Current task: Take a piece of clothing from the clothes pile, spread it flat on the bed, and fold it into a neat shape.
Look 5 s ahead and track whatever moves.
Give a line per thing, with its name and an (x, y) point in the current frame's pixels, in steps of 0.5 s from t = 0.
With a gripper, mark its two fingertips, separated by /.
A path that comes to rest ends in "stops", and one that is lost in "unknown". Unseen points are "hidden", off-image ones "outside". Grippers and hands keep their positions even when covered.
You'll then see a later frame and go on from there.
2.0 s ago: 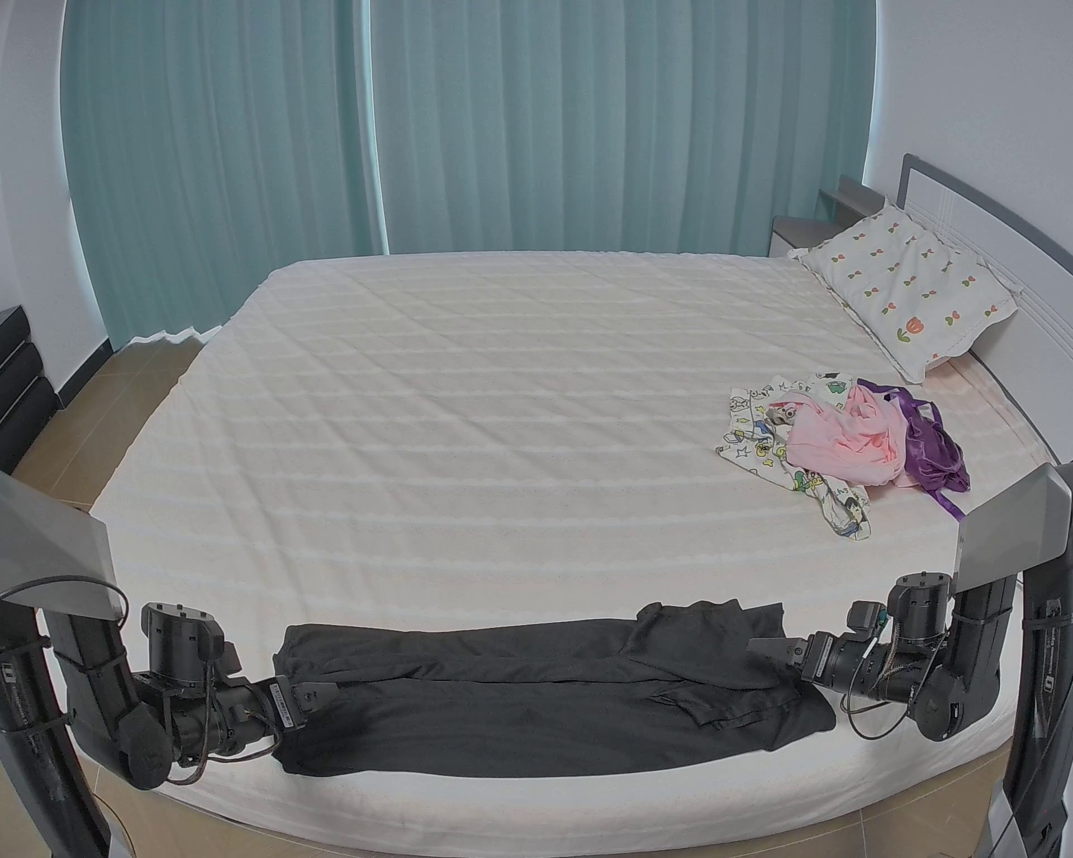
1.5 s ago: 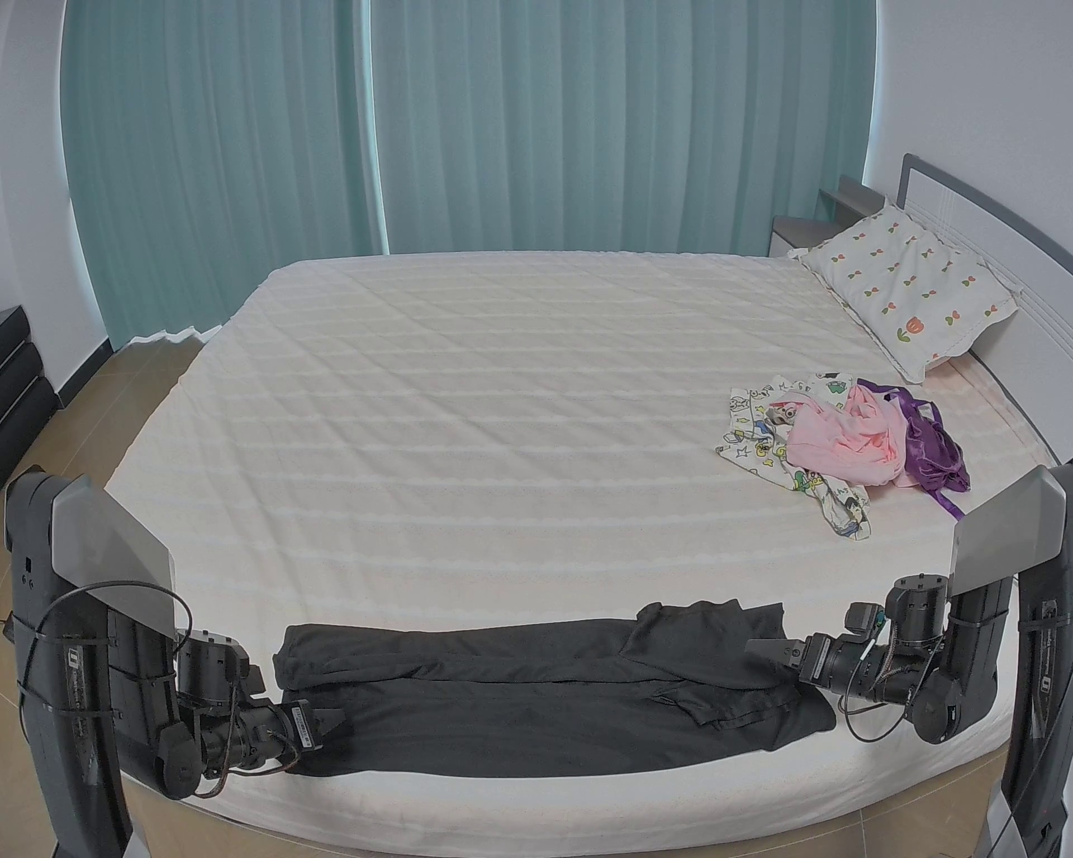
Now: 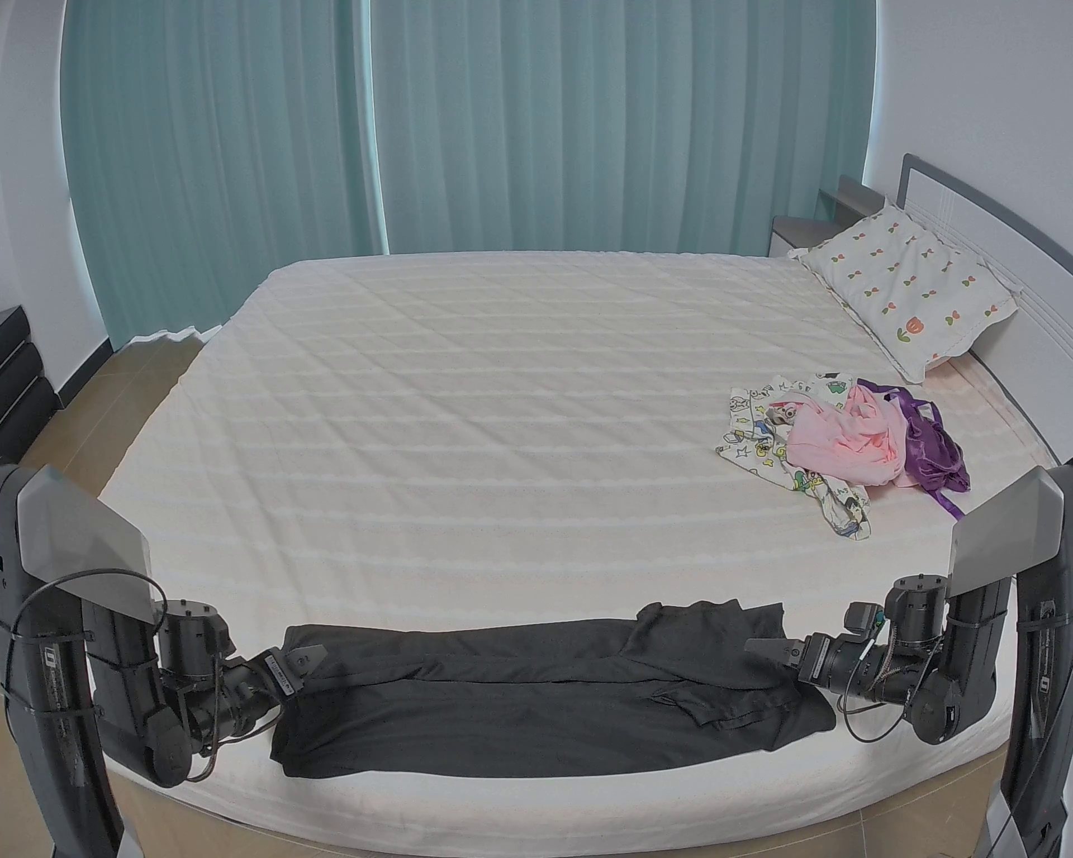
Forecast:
robot's left gripper: (265, 683)/(320, 653) (276, 704)/(330, 668) (282, 679)/(320, 644) (283, 649)/(286, 646) (278, 627)/(280, 623) (276, 622)/(278, 618) (275, 621)/(277, 617) (275, 620)/(278, 617) (275, 620)/(277, 616) (269, 611)/(271, 608) (269, 604)/(271, 601)
robot's right gripper: (749, 642)/(788, 657) (750, 639)/(788, 655) (746, 632)/(781, 655) (728, 636)/(774, 666) (719, 607)/(760, 661) (719, 598)/(761, 653) (720, 593)/(763, 651) (682, 643)/(732, 694) (687, 635)/(739, 683) (704, 640)/(734, 667) (731, 629)/(734, 631)

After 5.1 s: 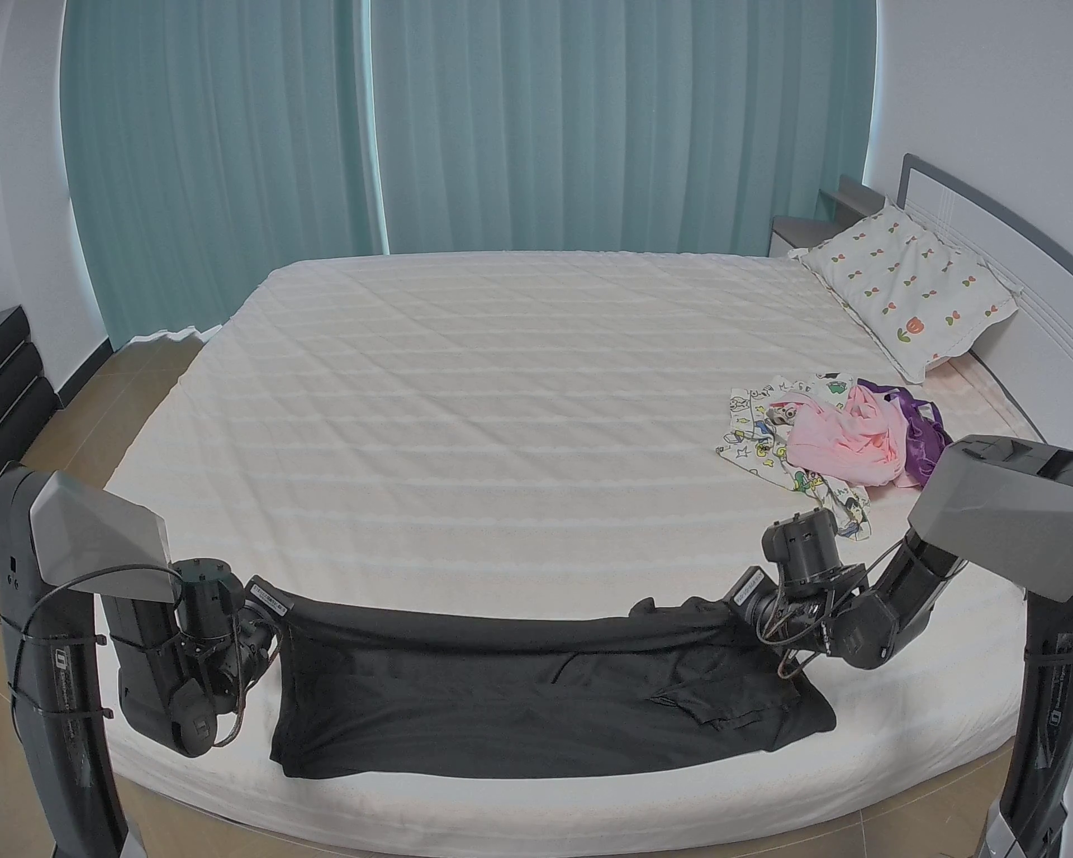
black shirt: (542, 689) (536, 656) (542, 663) (552, 686) stops
robot's left gripper: (269, 597)/(271, 594) (265, 543)/(268, 540) (262, 562)/(265, 559) (274, 627)/(277, 625) (253, 693)/(308, 663) (234, 653)/(276, 606) (251, 651)/(289, 599) (252, 657)/(291, 606) (251, 656)/(289, 605) (250, 657)/(288, 606) (248, 638)/(289, 590)
robot's right gripper: (736, 610)/(738, 612) (737, 514)/(739, 517) (741, 557)/(743, 559) (749, 623)/(752, 625) (727, 636)/(782, 669) (730, 582)/(781, 617) (719, 614)/(753, 627) (749, 642)/(752, 644) (721, 613)/(774, 638) (743, 639)/(746, 641) (733, 640)/(776, 658)

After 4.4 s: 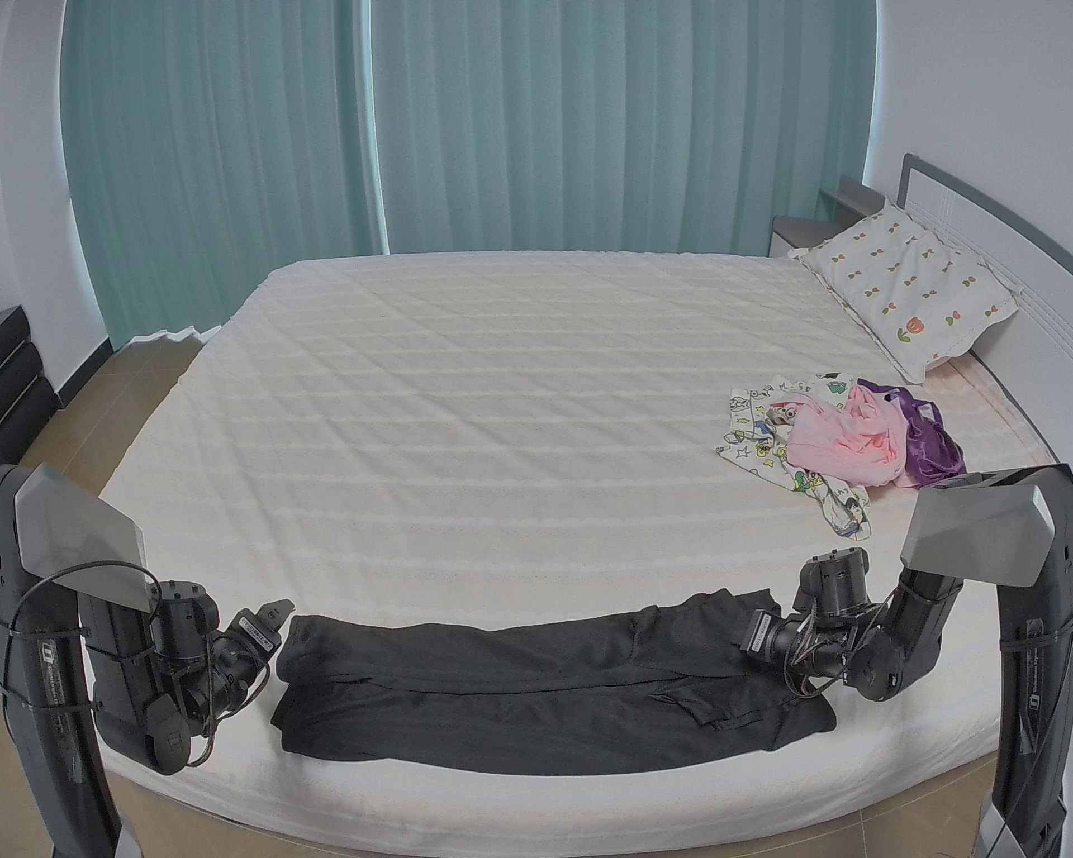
robot's left gripper: (250, 657)/(288, 606) (249, 644)/(288, 594) (261, 643)/(308, 599) (291, 628)/(314, 613) (289, 600)/(291, 597) (277, 613)/(303, 585) (275, 627)/(320, 591) (282, 643)/(339, 630) (286, 653)/(346, 648) (300, 657)/(360, 653) (311, 646)/(318, 646)
robot's right gripper: (736, 635)/(747, 640) (742, 645)/(764, 654) (738, 637)/(791, 664) (747, 638)/(798, 670) (748, 638)/(798, 670) (747, 639)/(798, 671) (748, 643)/(798, 675) (744, 650)/(796, 681) stops

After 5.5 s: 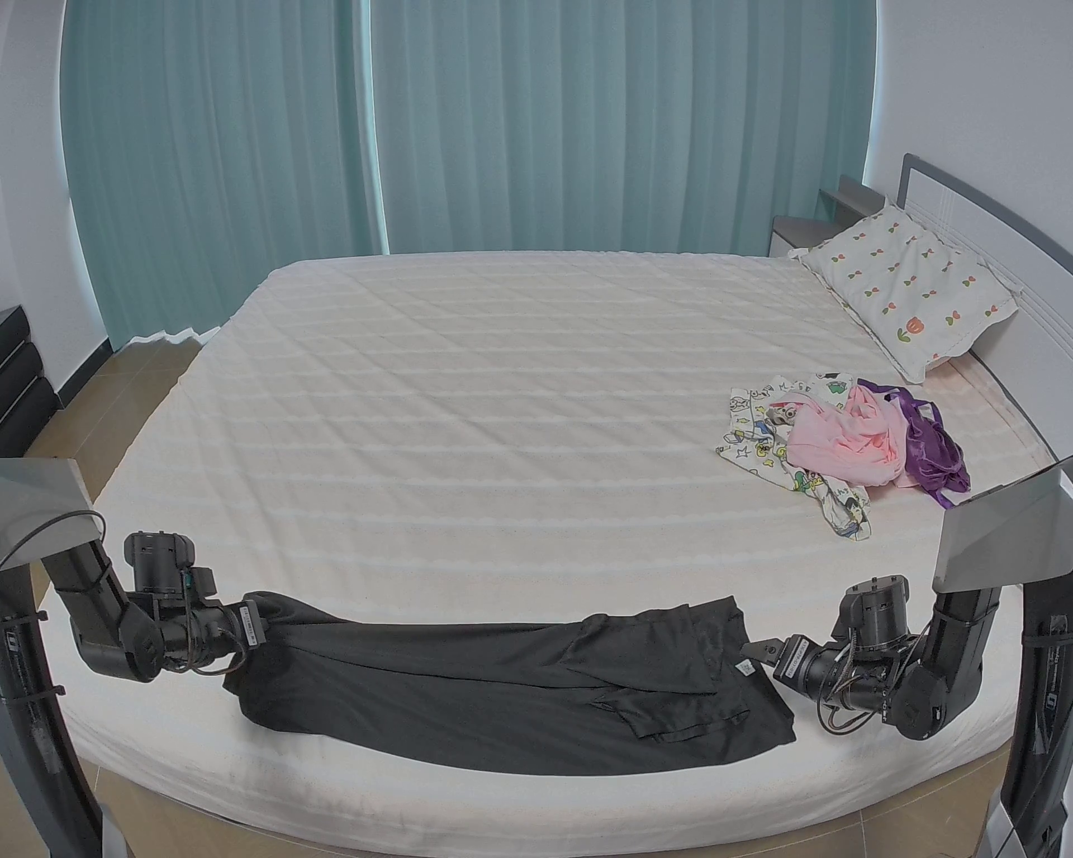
black shirt: (513, 685) (506, 685) (504, 688) (480, 691) (433, 693) (396, 699) (386, 704) (386, 706) (390, 706) (420, 706) (492, 707)
robot's left gripper: (258, 624)/(264, 623) (253, 608)/(259, 606) (297, 618)/(304, 617) (338, 628)/(345, 626) (391, 623)/(399, 621) (417, 630)/(425, 628) (422, 653)/(498, 622) (392, 647)/(465, 603) (361, 674)/(422, 617) (332, 692)/(385, 633) (320, 687)/(371, 627)
robot's right gripper: (746, 648)/(796, 679) (751, 642)/(800, 674) (751, 642)/(799, 674) (751, 642)/(800, 674) (750, 643)/(799, 674) (751, 643)/(800, 675) (750, 644)/(799, 676) (749, 645)/(799, 677) (748, 646)/(796, 678) (743, 638)/(791, 672) (731, 630)/(781, 663)

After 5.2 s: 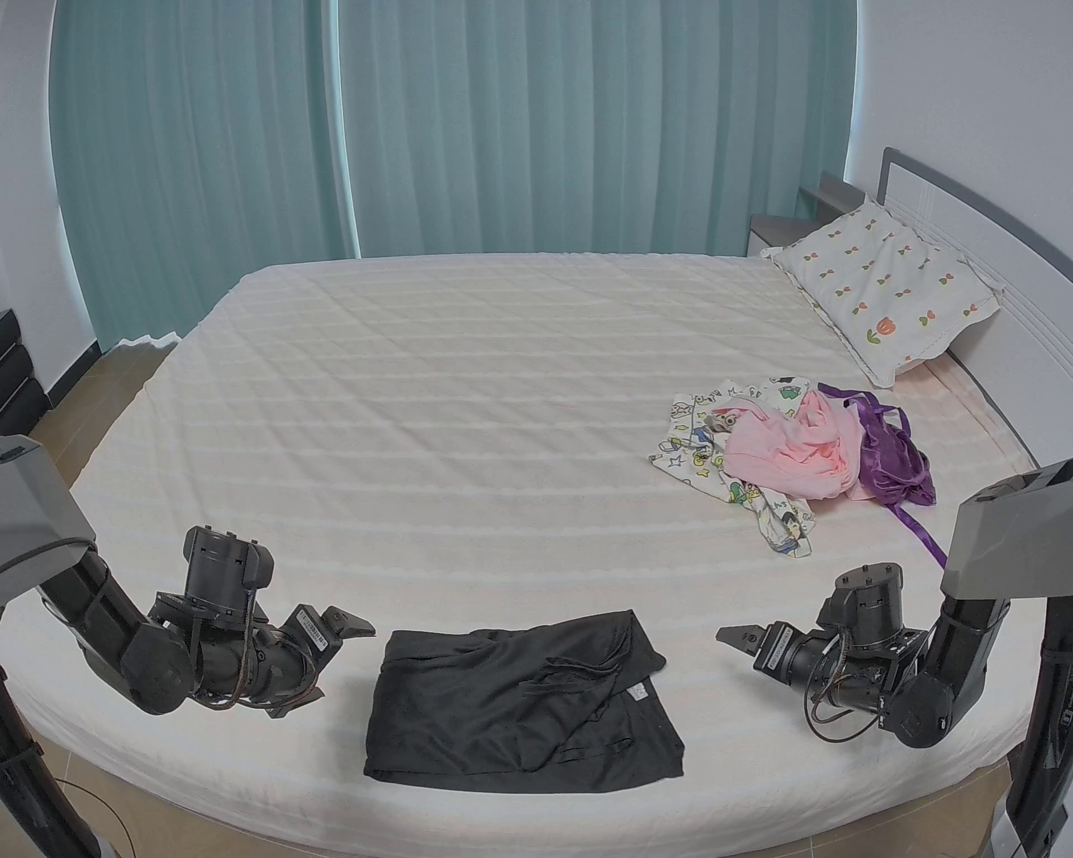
black shirt: (523, 707) (605, 706) (664, 706) (676, 711) stops
robot's left gripper: (320, 690)/(370, 631) (319, 690)/(366, 629) (320, 688)/(366, 626) (321, 689)/(367, 628) (321, 692)/(368, 632) (321, 693)/(369, 633) (321, 693)/(368, 633) (325, 694)/(371, 633) (344, 694)/(390, 632) (354, 704)/(401, 644) (354, 705)/(402, 646)
robot's right gripper: (722, 632)/(775, 663) (686, 636)/(745, 663) (665, 652)/(733, 659) (742, 697)/(746, 696) (794, 731)/(797, 730) (779, 751)/(837, 733) (803, 700)/(870, 685) (741, 623)/(797, 645) (729, 609)/(777, 636) (738, 600)/(785, 629) (768, 610)/(770, 612)

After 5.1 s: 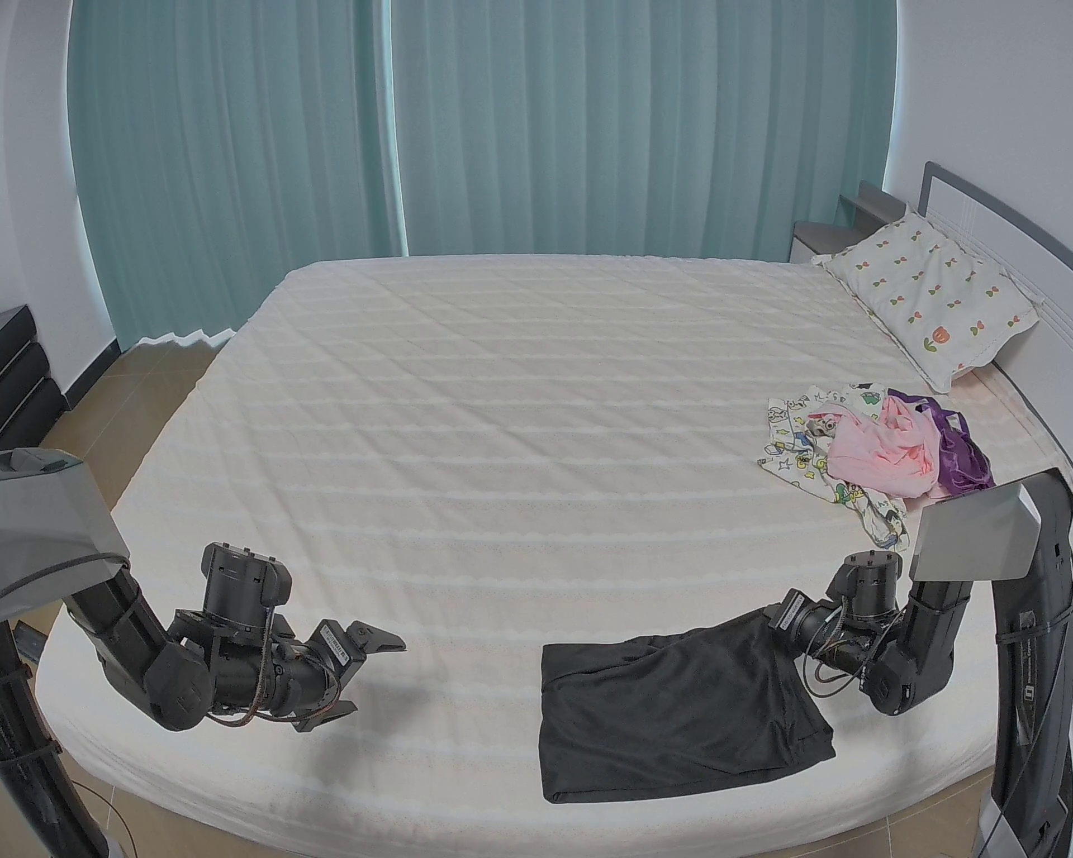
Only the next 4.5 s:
black shirt: (681, 711) (681, 711) (682, 711) (681, 695) (678, 667) (670, 661) (653, 668) (639, 674) stops
robot's right gripper: (770, 608)/(772, 610) (780, 607)/(783, 609) (767, 590)/(799, 619) (771, 600)/(809, 638) (764, 628)/(805, 659) (753, 648)/(799, 670) (728, 678)/(775, 692) (705, 702)/(751, 708) (749, 715)/(752, 715) (736, 710)/(778, 717)

